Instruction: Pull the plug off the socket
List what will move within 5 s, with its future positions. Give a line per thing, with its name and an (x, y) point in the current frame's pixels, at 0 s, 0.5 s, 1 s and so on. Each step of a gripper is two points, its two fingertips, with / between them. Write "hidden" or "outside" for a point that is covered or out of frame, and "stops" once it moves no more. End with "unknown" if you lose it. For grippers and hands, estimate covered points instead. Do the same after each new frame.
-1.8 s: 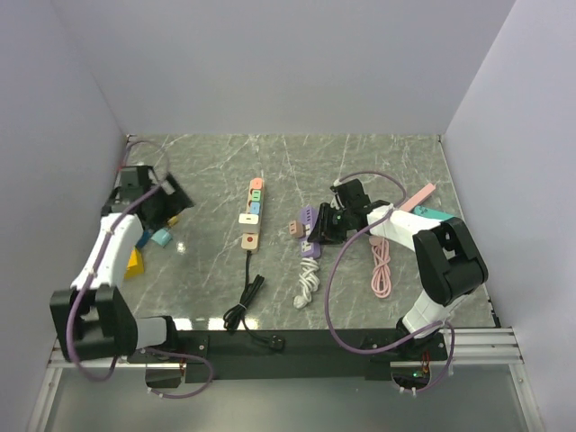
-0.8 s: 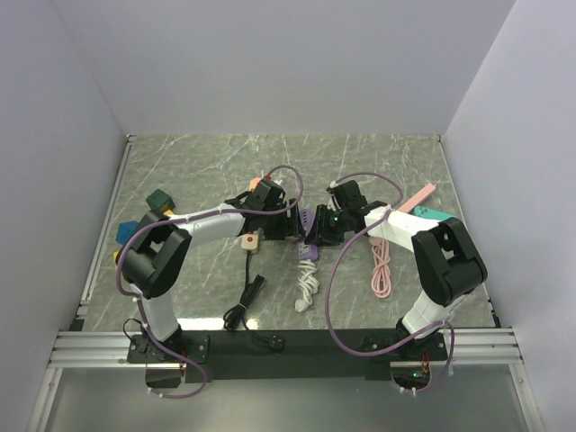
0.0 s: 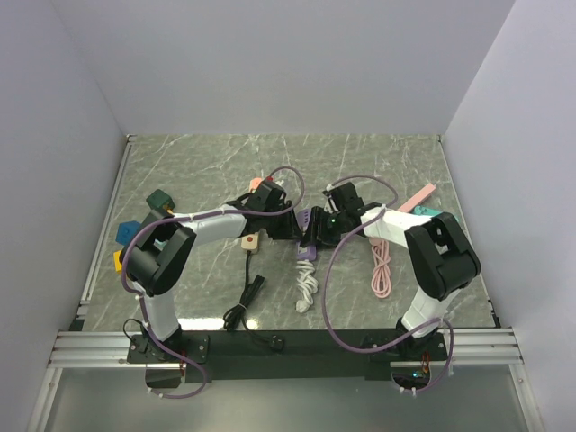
purple power strip: (306, 234) (305, 233) (310, 224) (359, 203) (407, 200) stops
beige power strip with red sockets: (253, 216) (253, 216) (253, 216) (253, 216) (253, 216) (253, 216) (253, 216) (256, 216) (281, 222) (291, 219) (291, 219)
white adapter plug: hidden hidden (248, 221) (248, 221) (248, 221) (248, 221) (248, 221) (250, 221) (266, 228) (273, 228) (274, 230)
light blue plug: hidden hidden (255, 208) (255, 208) (255, 208) (255, 208) (255, 208) hidden (279, 218) stops
light green plug: hidden hidden hidden (256, 195) (256, 195) (256, 195) hidden hidden (283, 203) stops
salmon plug: (256, 184) (256, 184) (256, 184) (256, 184) (256, 184) (256, 184) hidden hidden (285, 192) stops
robot's left gripper: (295, 237)/(302, 236) (293, 236)/(299, 234) (255, 202)/(261, 200) (166, 207)/(171, 202) (153, 226)/(168, 210) (185, 202)/(210, 188) (245, 205)/(273, 203) (255, 211)/(264, 211) (278, 217)/(284, 214) stops
robot's right gripper: (301, 245)/(312, 248) (301, 244)/(308, 247) (306, 234)/(313, 238) (351, 210)/(359, 214) (390, 204)/(403, 214) (371, 186)/(391, 200) (339, 230)/(361, 241) (319, 233)/(340, 240) (290, 242)/(309, 246) (278, 250)/(298, 254) (281, 245)/(289, 247)

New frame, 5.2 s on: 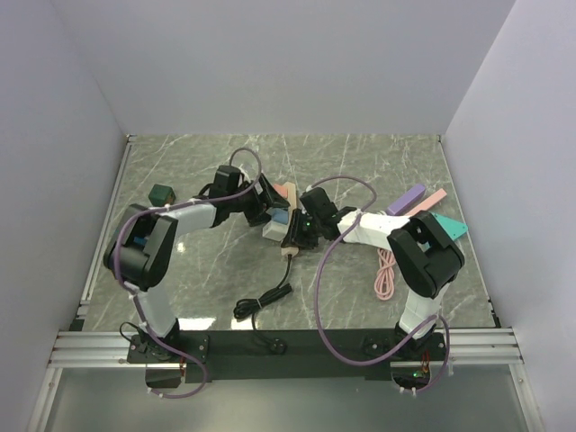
beige power strip with red sockets: (291, 220) (294, 216) (296, 214) (294, 214) (285, 216) (270, 218) (278, 217) (310, 211) (324, 225) (312, 227) (304, 228)
white adapter plug: (275, 231) (279, 227) (281, 225) (279, 225) (271, 228) (259, 231) (255, 232) hidden (171, 233) (188, 239) hidden
light blue plug: (280, 216) (284, 211) (285, 210) (283, 210) (275, 211) (262, 214) (268, 212) (298, 204) (311, 222) (300, 225) (293, 227)
light green plug: (280, 203) (284, 199) (285, 197) (283, 197) (274, 198) (257, 201) (265, 199) (302, 191) (312, 208) (298, 212) (289, 213)
salmon plug: (280, 191) (285, 187) (286, 185) (284, 185) (273, 187) (255, 190) (265, 188) (307, 180) (313, 197) (296, 200) (287, 201)
robot's left gripper: (273, 217)/(288, 204) (257, 227)/(276, 213) (270, 233)/(288, 220) (280, 231)/(291, 224) (266, 232)/(278, 224) (255, 233)/(266, 224) (249, 232)/(259, 221) (192, 221)/(203, 208) (161, 240)/(176, 217) (199, 221)/(217, 203) (270, 235)/(289, 222)
robot's right gripper: (284, 245)/(291, 247) (288, 239)/(295, 242) (288, 239)/(295, 241) (287, 240)/(294, 242) (279, 242)/(285, 244) (268, 242)/(275, 245) (277, 235)/(285, 239) (296, 232)/(303, 236) (318, 253)/(326, 255) (308, 255)/(316, 256) (299, 257)/(307, 257)

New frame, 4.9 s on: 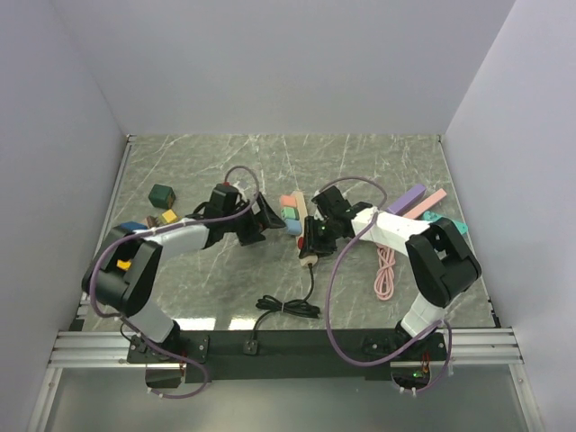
beige power strip with red sockets: (304, 229) (299, 227) (296, 226) (302, 221) (323, 217) (347, 219) (314, 224) (290, 230) (286, 232) (284, 232) (277, 234)
light blue plug: (293, 227) (289, 226) (284, 226) (272, 226) hidden (184, 225) (178, 224) hidden hidden hidden (178, 224)
light green plug: (290, 213) (286, 212) (285, 210) (294, 202) (319, 196) (341, 198) (301, 209) (278, 215) (276, 216) (275, 216) (264, 220)
salmon plug: (287, 201) (284, 200) (284, 197) (296, 190) (323, 186) (346, 188) (301, 196) (276, 202) (275, 202) (273, 202) (261, 206)
robot's left gripper: (265, 237)/(284, 224) (285, 236)/(298, 226) (287, 234)/(293, 230) (272, 231)/(277, 227) (205, 219)/(210, 214) (181, 231)/(194, 215) (203, 219)/(222, 202) (255, 232)/(274, 220) (274, 227)/(285, 221) (277, 224)/(282, 221) (265, 228)/(271, 224)
robot's right gripper: (300, 257)/(308, 257) (292, 255)/(300, 256) (290, 256)/(298, 258) (292, 242)/(299, 246) (310, 240)/(317, 244) (334, 241)/(341, 245) (307, 253)/(315, 255) (285, 261)/(292, 262) (282, 263)/(289, 264) stops

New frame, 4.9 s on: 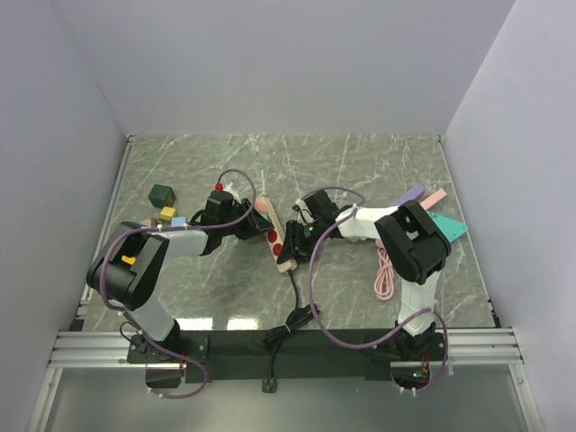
beige power strip with red sockets: (277, 234) (275, 236) (278, 235) (288, 233) (296, 235) (301, 233) (301, 234) (305, 238) (304, 241) (301, 245) (300, 245)
light green plug: (265, 220) (262, 221) hidden (278, 216) (285, 217) (290, 215) (238, 199) (207, 215) hidden hidden hidden
salmon plug: (261, 206) (258, 208) (261, 207) (276, 204) (285, 204) (293, 203) (294, 204) (294, 209) (292, 213) (289, 217) (288, 218)
robot's left gripper: (265, 228)/(271, 224) (267, 230)/(272, 226) (268, 229)/(274, 225) (281, 225)/(287, 222) (290, 229)/(295, 226) (295, 227)/(300, 224) (247, 208)/(252, 204) (202, 222)/(213, 211) (213, 217)/(232, 201) (265, 216)/(284, 207) (287, 217)/(292, 214)
robot's right gripper: (280, 262)/(287, 264) (280, 262)/(288, 265) (282, 261)/(290, 265) (289, 259)/(298, 263) (289, 245)/(307, 251) (293, 242)/(300, 245) (294, 243)/(302, 246) (298, 249)/(306, 251) (297, 252)/(305, 254) (294, 255)/(302, 257) (293, 256)/(301, 258)

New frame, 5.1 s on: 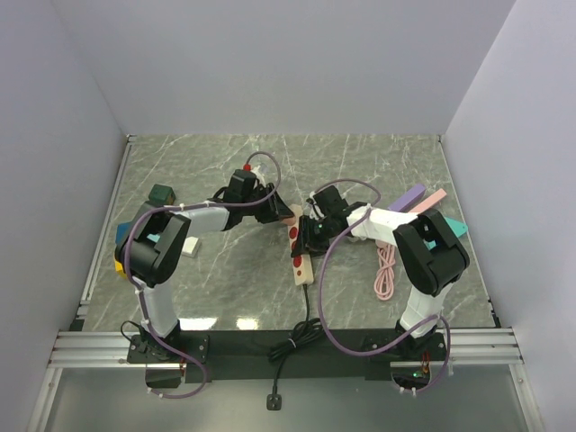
beige power strip with red sockets: (300, 245) (298, 249) (295, 252) (290, 254) (286, 252) (287, 249) (290, 245) (287, 240) (305, 230) (326, 223) (344, 220)
salmon plug: (288, 219) (286, 221) (283, 224) (280, 225) (275, 223) (276, 220) (277, 216) (272, 210) (273, 209) (244, 207) (200, 203)
robot's left gripper: (287, 217)/(293, 214) (286, 221)/(292, 217) (284, 223)/(289, 219) (278, 223)/(283, 221) (271, 218)/(277, 216) (271, 222)/(277, 220) (275, 206)/(282, 204) (265, 208)/(272, 205) (272, 210)/(279, 208) (221, 194)/(228, 190) (189, 200)/(195, 195)
robot's right gripper: (293, 256)/(300, 257) (285, 244)/(303, 248) (286, 245)/(293, 248) (284, 246)/(292, 249) (279, 241)/(287, 244) (279, 245)/(287, 248) (284, 229)/(292, 231) (276, 230)/(286, 233) (316, 214)/(319, 216) (317, 220)/(324, 223) (338, 216)/(345, 220)

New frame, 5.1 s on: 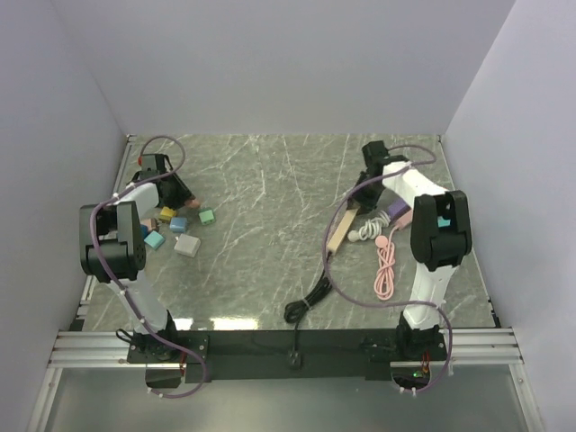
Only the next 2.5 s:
beige power strip with red sockets: (347, 220) (389, 197) stops
robot's left gripper: (188, 202)/(193, 197) (184, 205)/(195, 195) (172, 207)/(193, 189) (179, 185)/(199, 170) (190, 194)/(209, 182) (191, 190)/(212, 180)
robot's right gripper: (350, 210)/(356, 213) (395, 189)/(400, 194) (387, 169)/(407, 186) (376, 188)/(401, 202) (377, 228)/(398, 244) (384, 242)/(406, 260)

